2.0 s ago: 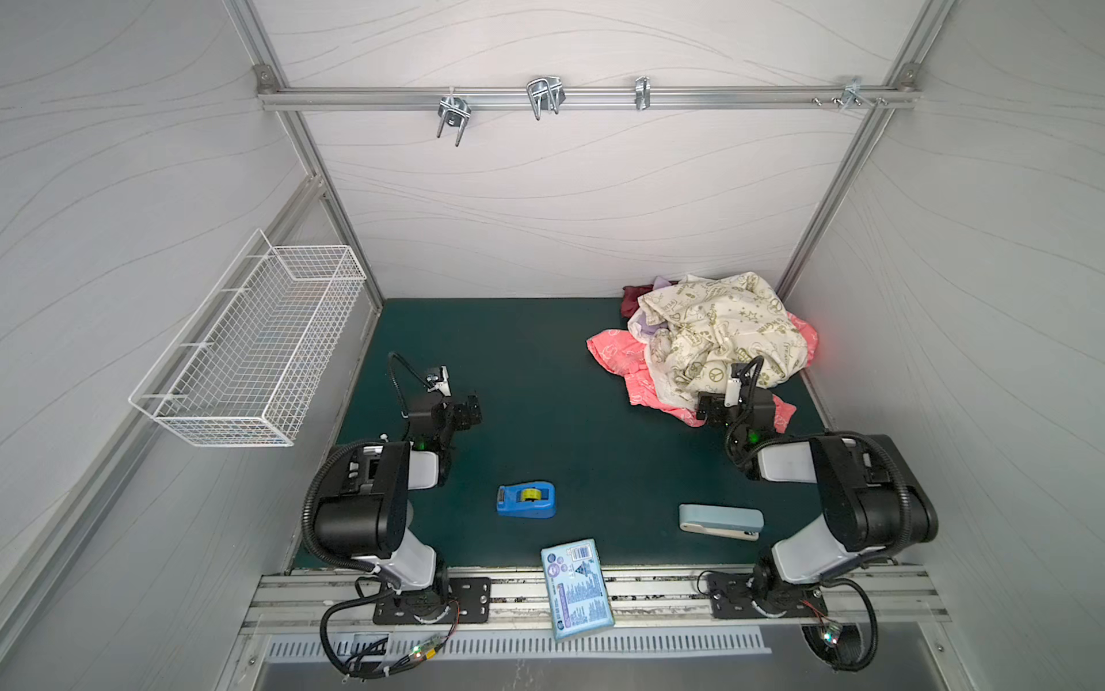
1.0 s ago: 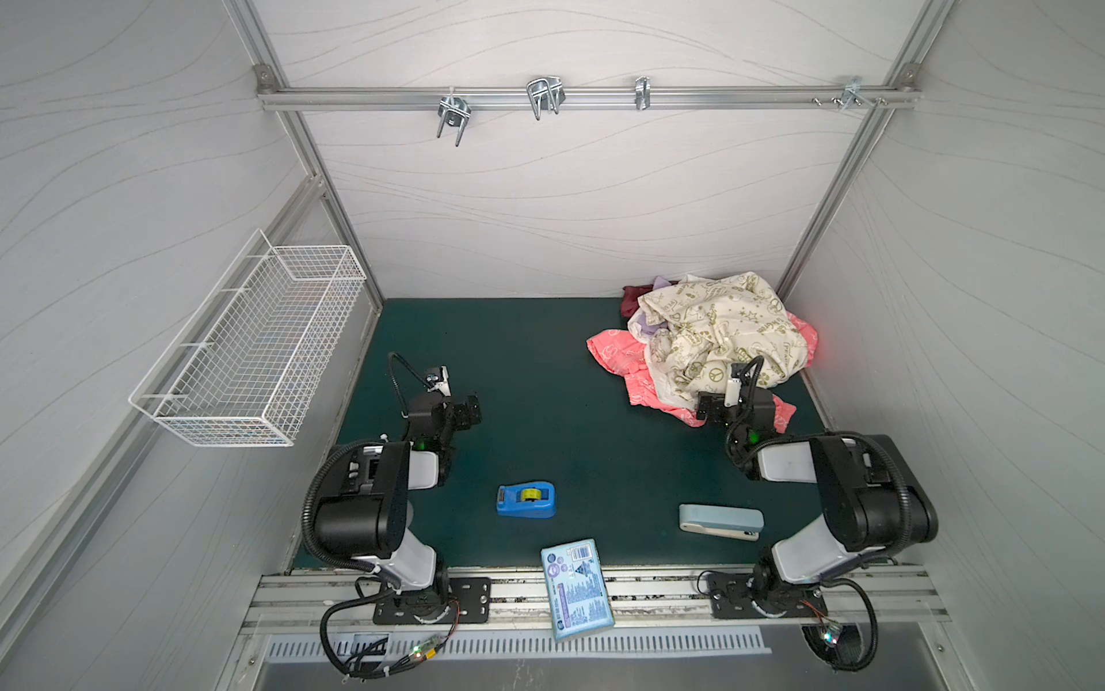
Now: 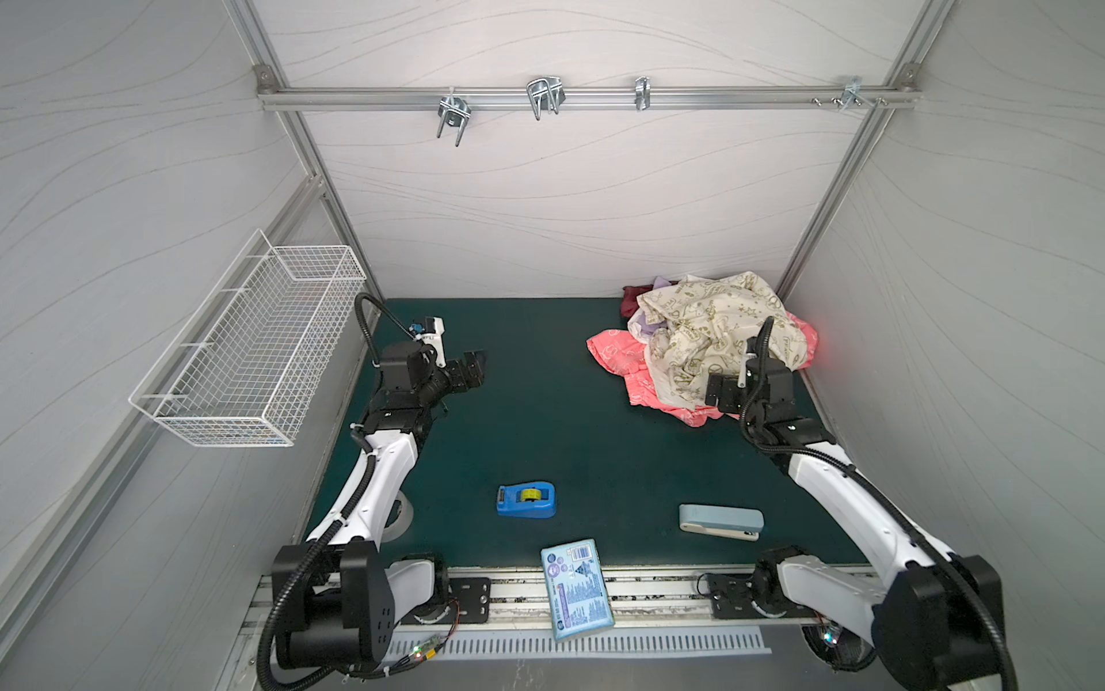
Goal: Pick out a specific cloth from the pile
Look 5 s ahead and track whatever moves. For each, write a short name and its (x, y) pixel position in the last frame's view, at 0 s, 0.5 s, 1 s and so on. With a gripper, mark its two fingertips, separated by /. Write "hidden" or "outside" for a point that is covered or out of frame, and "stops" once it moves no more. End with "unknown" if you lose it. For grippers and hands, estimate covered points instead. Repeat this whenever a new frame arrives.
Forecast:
pink cloth: (691, 366) (691, 366) (691, 366) (691, 366) (691, 366) (692, 366) (696, 366) (702, 367) (703, 363) (699, 347) (707, 329)
cream patterned cloth: (720, 335) (720, 335) (720, 335) (720, 335) (720, 335) (721, 335) (725, 337) (735, 339) (746, 343) (749, 375) (756, 397)
maroon cloth: (644, 302) (644, 302) (644, 302) (644, 302) (644, 302) (644, 302) (643, 302) (637, 307) (634, 321) (631, 339) (640, 335)
left gripper: (482, 375)/(482, 354) (537, 404)/(533, 391) (543, 408)/(541, 398) (549, 410)/(549, 404) (549, 413)/(549, 408) stops
right gripper: (706, 399)/(711, 375) (650, 397)/(648, 375) (615, 387)/(609, 367) (604, 376)/(596, 357) (603, 370)/(595, 355) (611, 370)/(605, 354) (628, 361)/(621, 345) (641, 349)/(634, 332) (656, 328)/(649, 308) (664, 306)/(657, 284) (687, 275)/(681, 251)

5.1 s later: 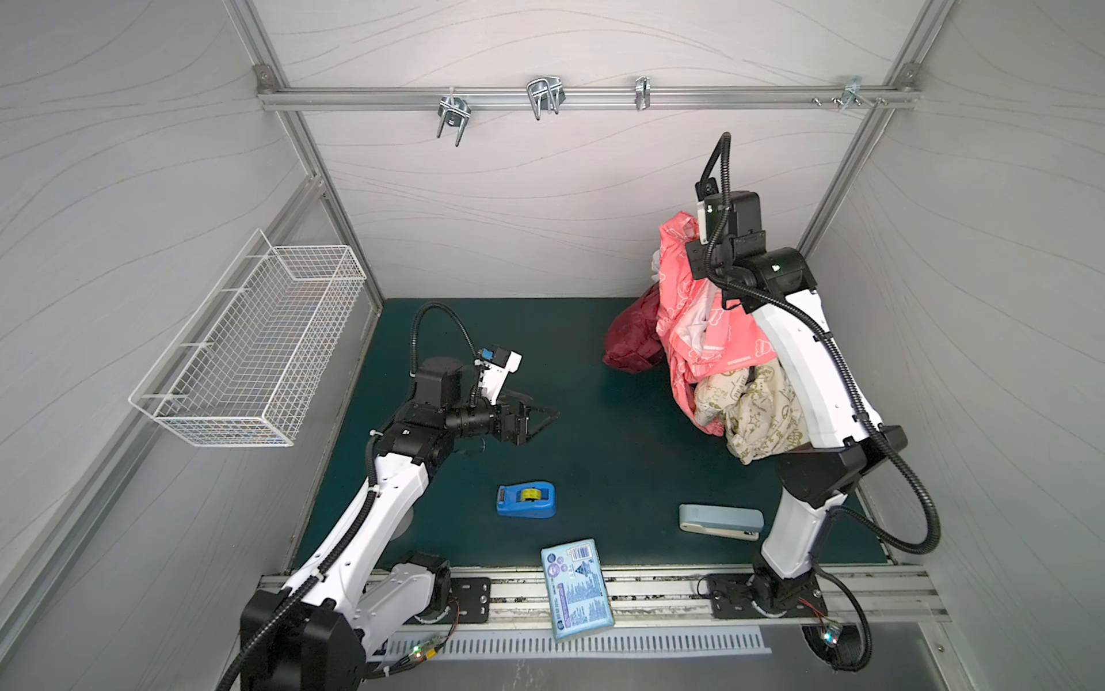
pink cloth: (710, 325) (719, 310) (731, 316) (732, 297) (721, 259) (658, 250) (547, 283) (507, 348) (493, 367) (487, 371) (473, 371)
maroon cloth: (642, 333) (649, 324) (651, 328) (653, 323) (633, 314) (621, 319) (636, 326) stops
right gripper: (692, 268)/(687, 244) (707, 253)/(703, 229) (739, 254)/(741, 230) (750, 214)/(762, 188) (748, 156)/(762, 133) (680, 147)/(696, 125) (563, 192)/(574, 175) (529, 281)/(534, 269) (523, 349)/(524, 338) (518, 372)/(517, 363) (508, 386)/(506, 377)

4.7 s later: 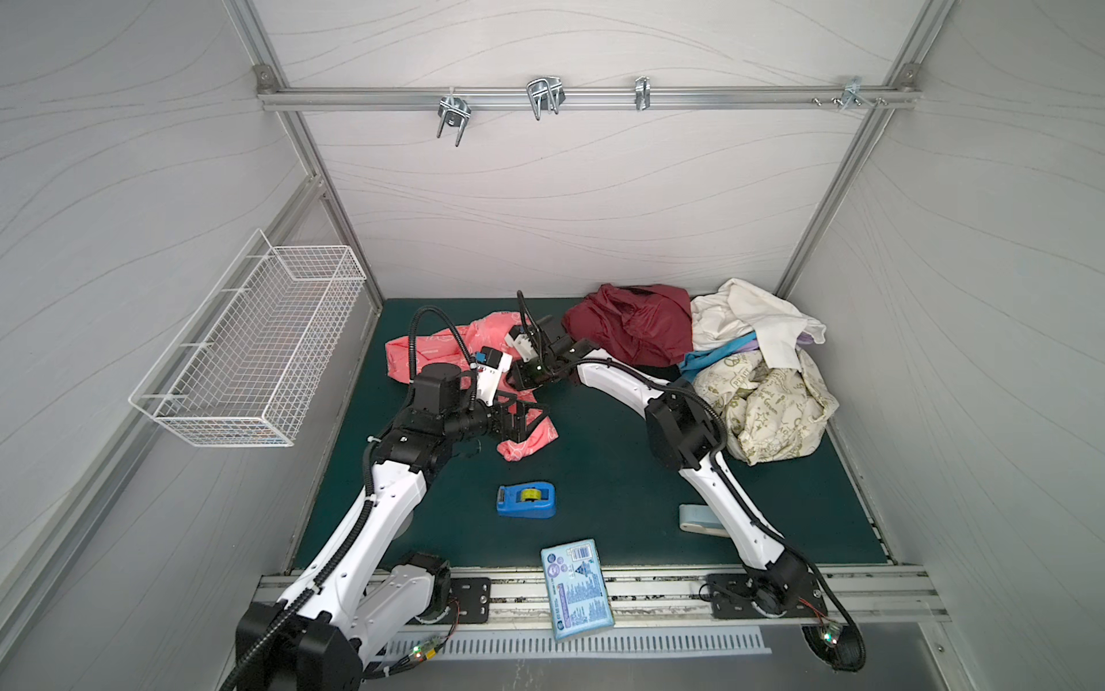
left gripper: (547, 415)/(547, 408) (544, 414)/(544, 407) (543, 412)/(542, 405) (547, 415)/(546, 409) (540, 416)/(539, 406) (503, 433)/(500, 414) (483, 434)/(477, 410) (477, 431)/(470, 405) (479, 423)/(473, 397) stops
right gripper: (511, 382)/(509, 373) (506, 389)/(504, 380) (507, 394)/(504, 382) (517, 392)/(513, 374) (638, 382)/(638, 359) (701, 408)/(704, 385) (707, 413)/(710, 391) (702, 411)/(706, 390) stops

